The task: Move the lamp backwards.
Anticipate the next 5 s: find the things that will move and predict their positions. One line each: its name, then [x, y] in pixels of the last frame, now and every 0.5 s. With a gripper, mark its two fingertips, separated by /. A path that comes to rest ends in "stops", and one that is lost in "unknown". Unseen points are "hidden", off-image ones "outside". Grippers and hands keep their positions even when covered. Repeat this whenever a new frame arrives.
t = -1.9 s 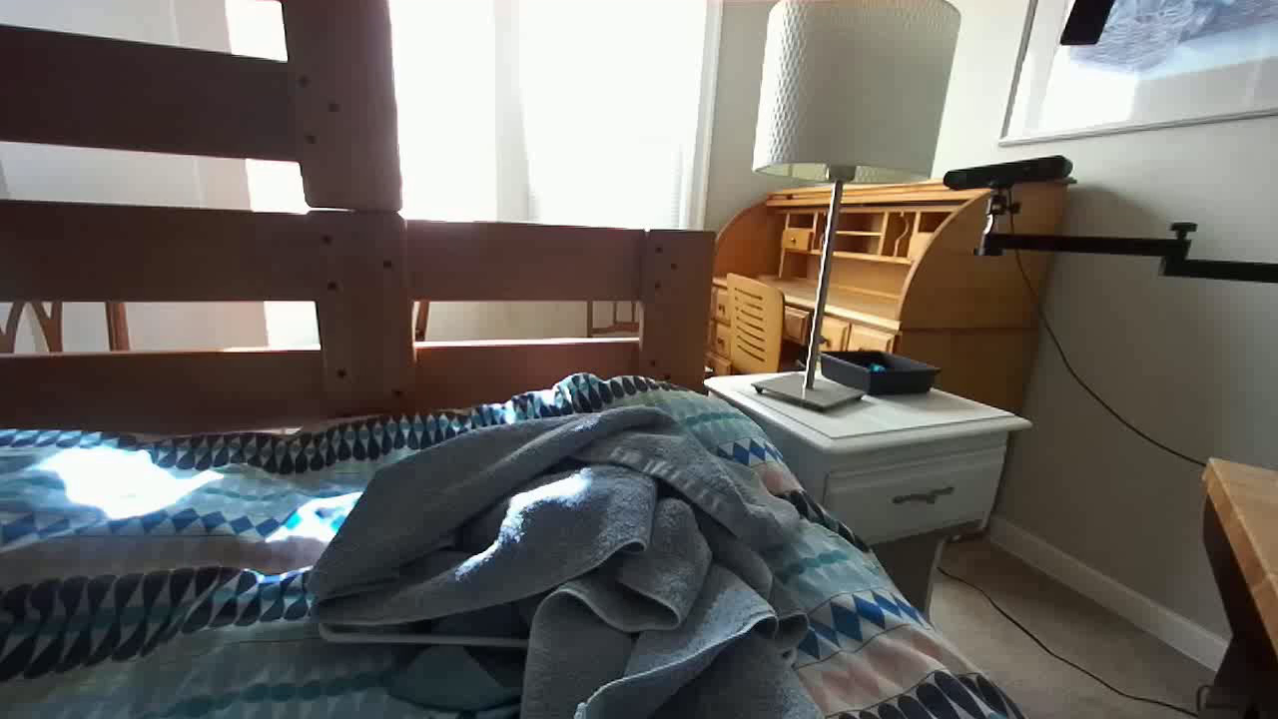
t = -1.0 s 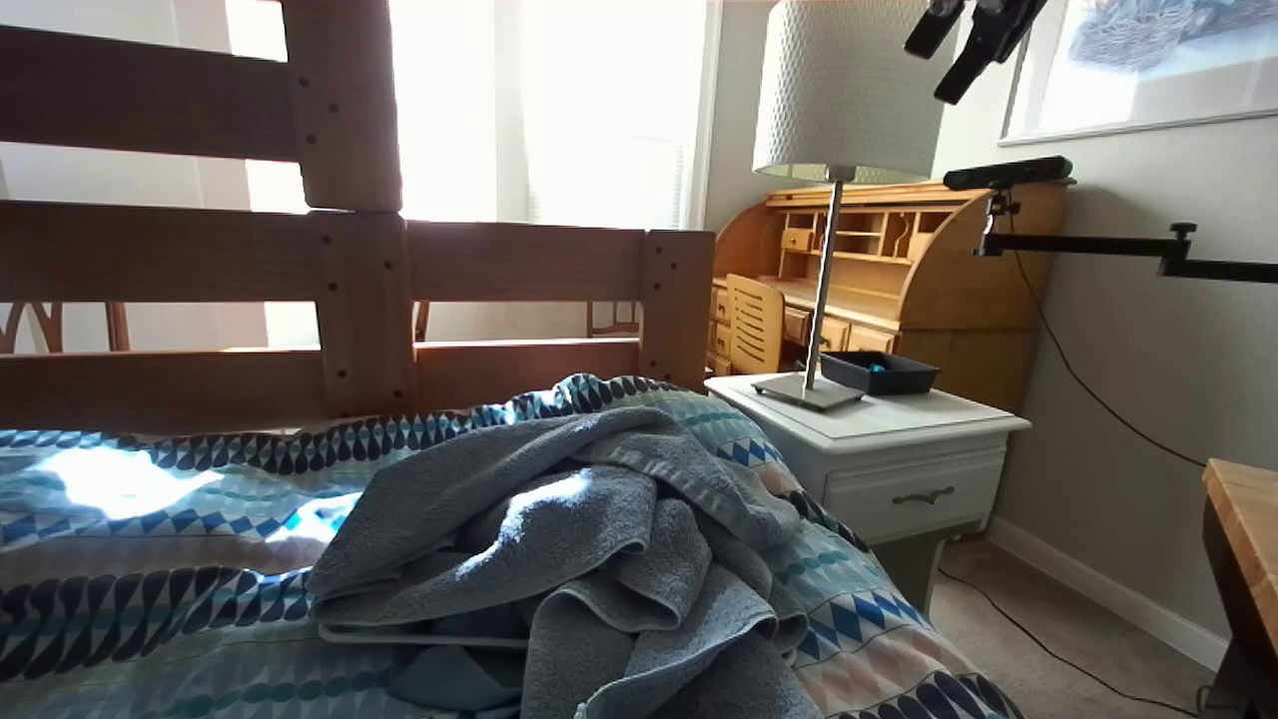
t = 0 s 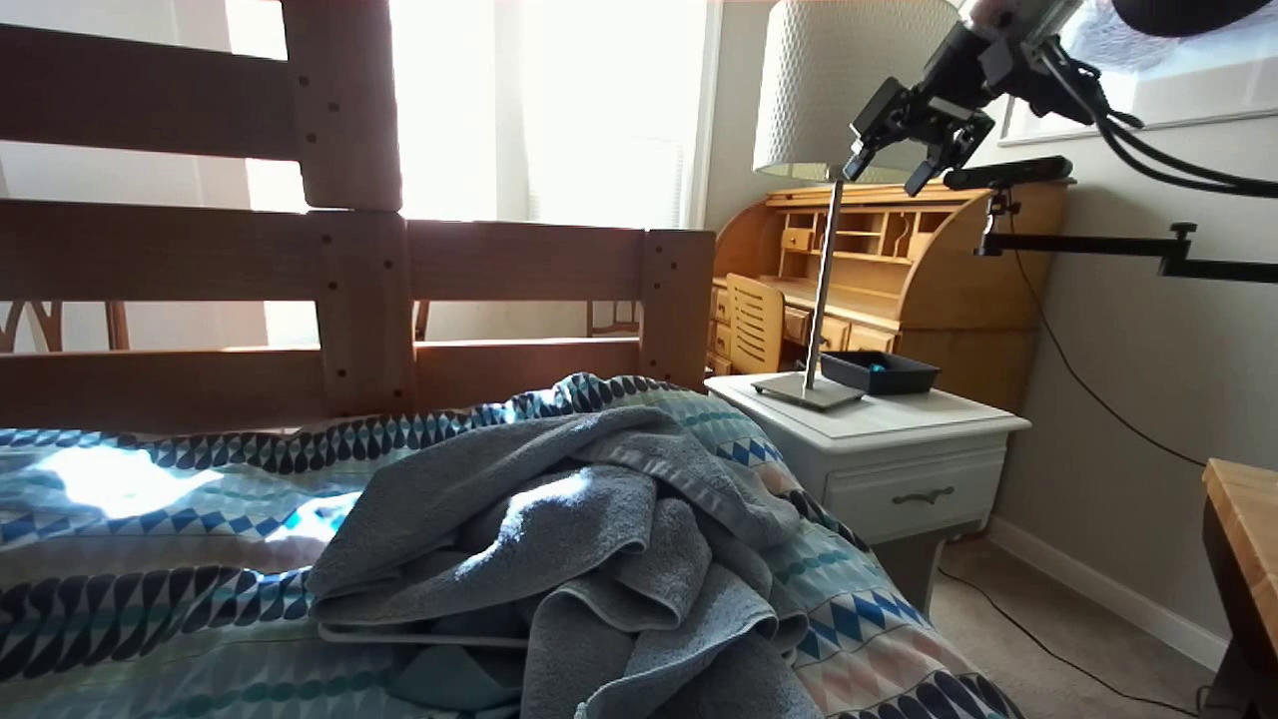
gripper: [905, 192]/[851, 178] [908, 199]/[852, 185] [900, 194]/[847, 180] [887, 216]/[838, 207] [889, 227]/[844, 220] [870, 232]/[827, 225] [857, 225]/[813, 221] [871, 228]/[825, 227] [866, 231]/[820, 231] [857, 227]/[813, 226] [843, 230]/[821, 230]

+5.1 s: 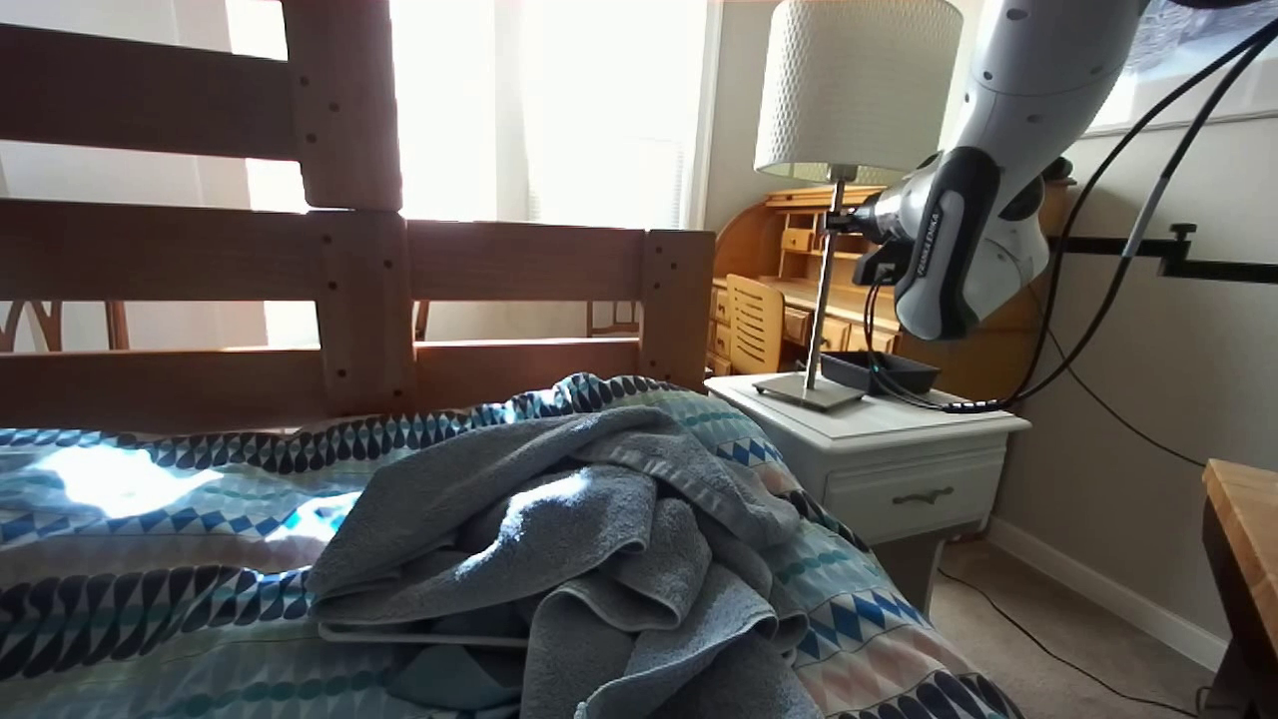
table lamp with white shade: [845, 156] [845, 156] [846, 156] [842, 155] [832, 152] [823, 153] stops
gripper: [840, 230]/[822, 230] [832, 230]/[823, 230] [834, 230]/[824, 229] [831, 229]/[821, 228] [820, 227]/[810, 225] [815, 227]/[805, 225] [802, 224]/[792, 223] stops

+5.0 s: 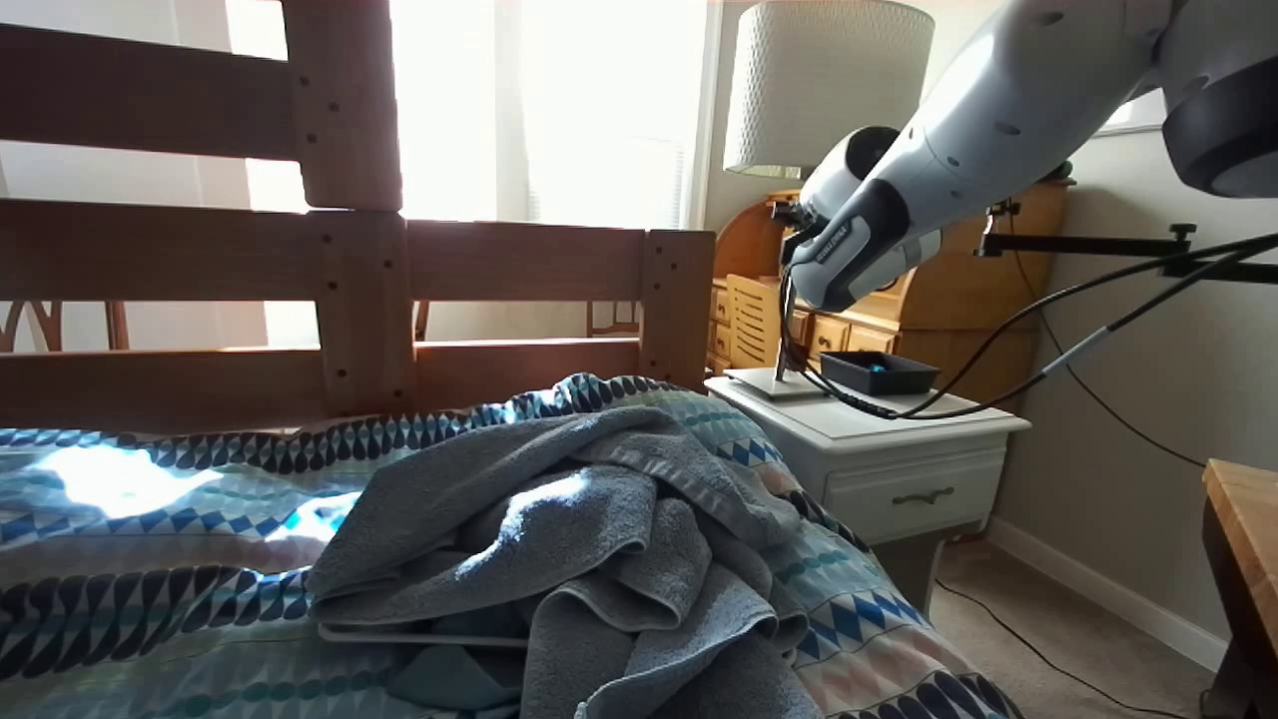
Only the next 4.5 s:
gripper: [805, 227]/[794, 226] [800, 227]/[789, 226] [800, 228]/[789, 227] [810, 205]/[788, 204] [826, 192]/[778, 189] [813, 240]/[764, 247] [847, 241]/[797, 253] [896, 207]/[841, 222] [953, 142]/[891, 152] [992, 106]/[927, 114]

